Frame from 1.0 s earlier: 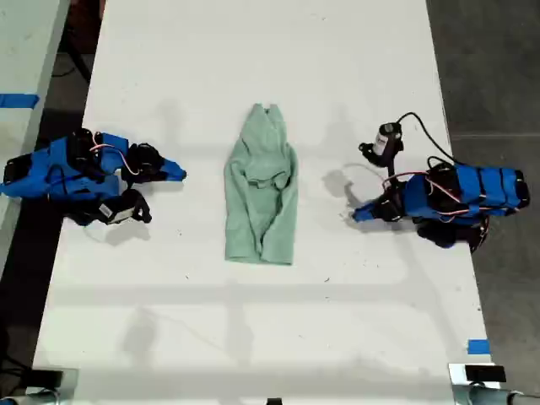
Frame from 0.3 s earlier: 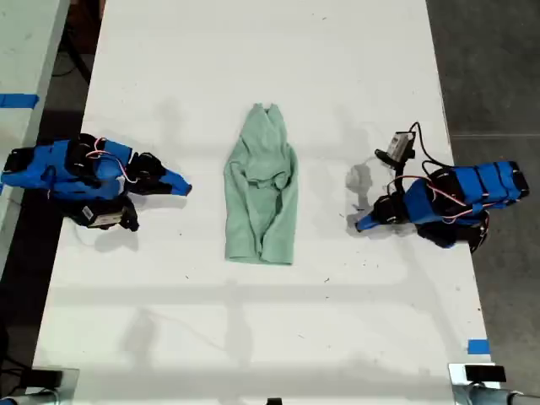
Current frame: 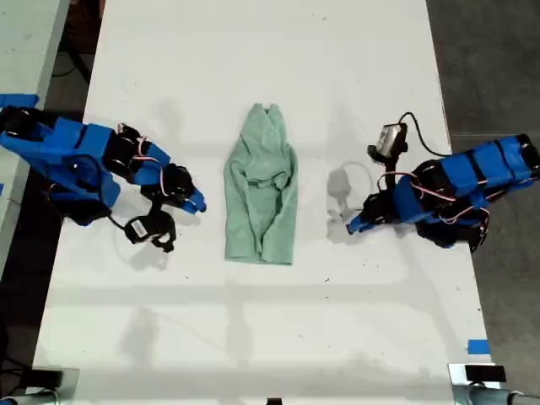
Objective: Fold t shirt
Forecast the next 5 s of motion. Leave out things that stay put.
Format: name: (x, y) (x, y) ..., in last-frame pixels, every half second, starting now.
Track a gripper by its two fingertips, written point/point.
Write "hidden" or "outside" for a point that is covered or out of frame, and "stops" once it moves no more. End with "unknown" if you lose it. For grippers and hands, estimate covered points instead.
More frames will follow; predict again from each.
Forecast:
light green t-shirt: (262, 192) (262, 192) (263, 192) (260, 193) (261, 193) (261, 199) (258, 179) (256, 159) (260, 156) stops
robot's left gripper: (199, 210)/(201, 209) (223, 234)/(240, 236) (238, 248)/(247, 250) (240, 249)/(240, 249) (240, 249)/(241, 249) (248, 251)/(249, 251) (248, 198)/(249, 198) (233, 128)/(234, 128) (213, 146)/(234, 144) (200, 101)/(217, 93) (189, 178)/(190, 178)
robot's right gripper: (358, 229)/(353, 228) (317, 239)/(303, 241) (309, 235)/(295, 236) (306, 238)/(293, 239) (296, 241)/(287, 242) (302, 241)/(301, 241) (291, 191)/(289, 191) (284, 129)/(283, 128) (303, 143)/(293, 140) (329, 124)/(315, 119) (378, 192)/(377, 191)

